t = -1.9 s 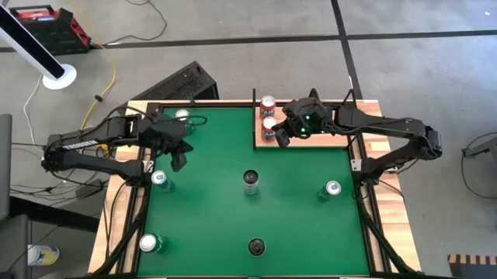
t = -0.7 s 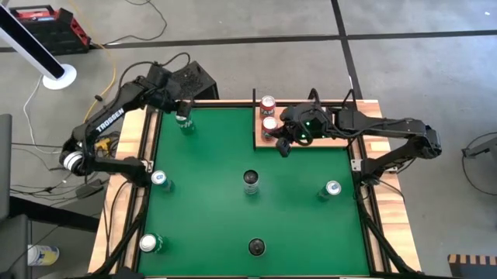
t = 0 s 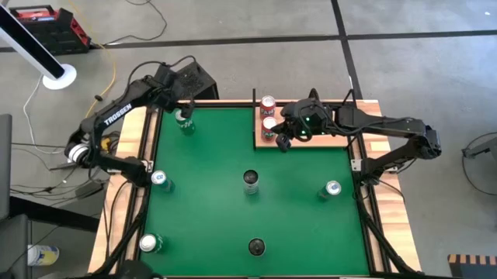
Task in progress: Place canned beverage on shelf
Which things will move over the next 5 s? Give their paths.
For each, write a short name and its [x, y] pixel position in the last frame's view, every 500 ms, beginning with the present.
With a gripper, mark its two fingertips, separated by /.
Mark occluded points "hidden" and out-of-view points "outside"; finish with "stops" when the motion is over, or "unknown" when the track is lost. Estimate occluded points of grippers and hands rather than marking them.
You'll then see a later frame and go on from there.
green Sprite can: [185, 122] [185, 122] [185, 122] [191, 125] [213, 127] [249, 137] [274, 155] [281, 170] [279, 175] stops
robot's left gripper: [176, 107]/[191, 113] [181, 114]/[195, 120] [179, 118]/[192, 124] [183, 119]/[194, 124] [204, 126]/[213, 133] [239, 125]/[246, 137] [276, 146]/[281, 161] [277, 161]/[281, 175] [276, 164]/[280, 180] [282, 160]/[285, 176] [266, 141]/[269, 159]
robot's right gripper: [271, 129]/[271, 129] [271, 129]/[271, 129] [271, 129]/[271, 129] [270, 133]/[270, 133] [282, 138]/[282, 138] [298, 129]/[299, 129] [308, 128]/[309, 128] [312, 130]/[312, 129] [312, 129]/[313, 128] [312, 128]/[313, 128] [309, 135]/[309, 135]

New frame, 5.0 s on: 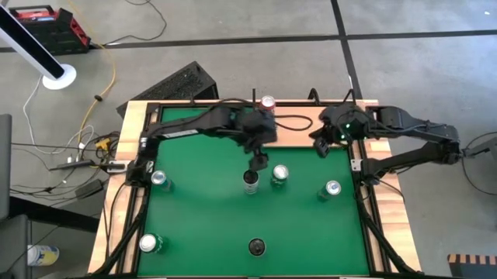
green Sprite can: [279, 176] [279, 176] [279, 176] [279, 176] [279, 176] [279, 176] [280, 168] [287, 152] [295, 136] [297, 129] [298, 129]
robot's left gripper: [266, 141]/[269, 159] [228, 126]/[231, 144] [204, 123]/[209, 137] [205, 125]/[210, 140] [208, 129]/[212, 144] [208, 130]/[212, 145] [207, 130]/[212, 145] [203, 129]/[207, 143] [197, 125]/[203, 138] stops
robot's right gripper: [309, 135]/[309, 135] [294, 155]/[295, 153] [289, 175]/[294, 163] [282, 179]/[290, 164] [278, 181]/[285, 165] [276, 182]/[283, 167] [277, 177]/[283, 164] [290, 156]/[294, 142] [297, 136]/[300, 123] [299, 132]/[301, 119] [303, 130]/[305, 114]

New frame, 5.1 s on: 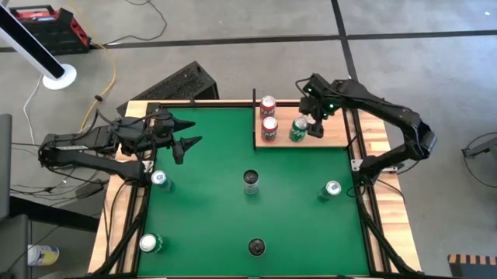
green Sprite can: [298, 129] [298, 129] [298, 129] [292, 122] [289, 119] [289, 116] [290, 115] [290, 114] [290, 112] stops
robot's right gripper: [306, 129]/[309, 113] [312, 139]/[315, 132] [306, 137]/[306, 137] [300, 124]/[300, 124] [295, 133]/[295, 133] [289, 121]/[289, 121] [291, 115]/[291, 115] [292, 116]/[292, 116] [294, 109]/[294, 109] [294, 112]/[294, 112] [294, 108]/[294, 108]

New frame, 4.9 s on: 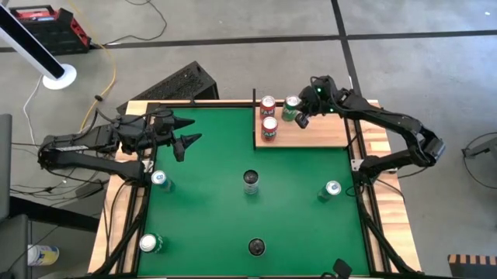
green Sprite can: [152, 243] [152, 243] [152, 243] [152, 243] [152, 243] [152, 243] [152, 243] [152, 243] [152, 243] [160, 240] [169, 235]
robot's left gripper: [196, 121]/[202, 134] [196, 123]/[202, 136] [197, 151]/[197, 165] [197, 199]/[194, 213] [171, 233]/[174, 247] [148, 231]/[148, 249] [151, 229]/[147, 253] [155, 230]/[151, 254] [153, 234]/[150, 257] [152, 233]/[150, 256] [152, 235]/[149, 252]
robot's right gripper: [294, 107]/[294, 107] [291, 113]/[291, 113] [276, 134]/[276, 134] [276, 165]/[276, 165] [279, 180]/[279, 180] [279, 182]/[279, 181] [277, 183]/[277, 182] [278, 181]/[278, 180] stops

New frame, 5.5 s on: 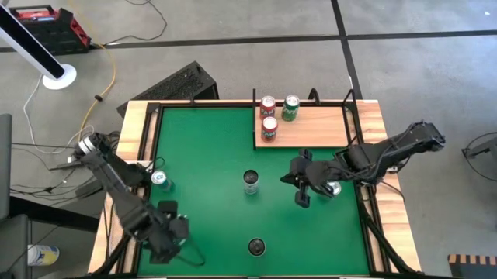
green Sprite can: [179, 230] [220, 202] [240, 150] [246, 141] [253, 132] [256, 128] [256, 128] [256, 130] [258, 129] [272, 122] [295, 117]
robot's left gripper: [175, 229]/[172, 246] [211, 193]/[212, 209] [232, 141]/[233, 157] [242, 127]/[243, 142] [247, 120]/[249, 135] [246, 120]/[249, 134] [246, 120]/[249, 135] [247, 121]/[250, 136] [247, 122]/[250, 137] [237, 108]/[243, 129] [232, 104]/[238, 125]
robot's right gripper: [281, 180]/[281, 179] [291, 168]/[291, 167] [292, 150]/[292, 150] [276, 133]/[277, 131] [277, 125]/[277, 120] [272, 134]/[271, 117] [258, 137]/[255, 117] [251, 146]/[248, 126] [251, 141]/[249, 125] [270, 129]/[271, 114] [285, 123]/[292, 112]

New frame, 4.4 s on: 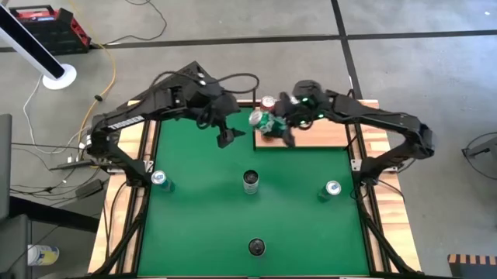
green Sprite can: [267, 123] [294, 117] [301, 119] [297, 122] [293, 126] [290, 126] [288, 127] [285, 129] [289, 133] [294, 136] [301, 136]
robot's left gripper: [241, 113]/[246, 133] [232, 105]/[238, 125] [223, 98]/[232, 117] [220, 93]/[230, 111] [220, 94]/[230, 110] [219, 94]/[230, 110] [219, 95]/[230, 110] [219, 95]/[230, 110] [219, 95]/[230, 111] [220, 95]/[230, 113] [221, 97]/[230, 116]
robot's right gripper: [263, 133]/[263, 117] [285, 123]/[291, 111] [291, 120]/[301, 112] [288, 123]/[299, 116] [284, 128]/[294, 120] [281, 128]/[292, 120] [280, 129]/[293, 120] [280, 134]/[291, 126] [285, 137]/[295, 128] [293, 142]/[303, 134] [298, 143]/[308, 134]

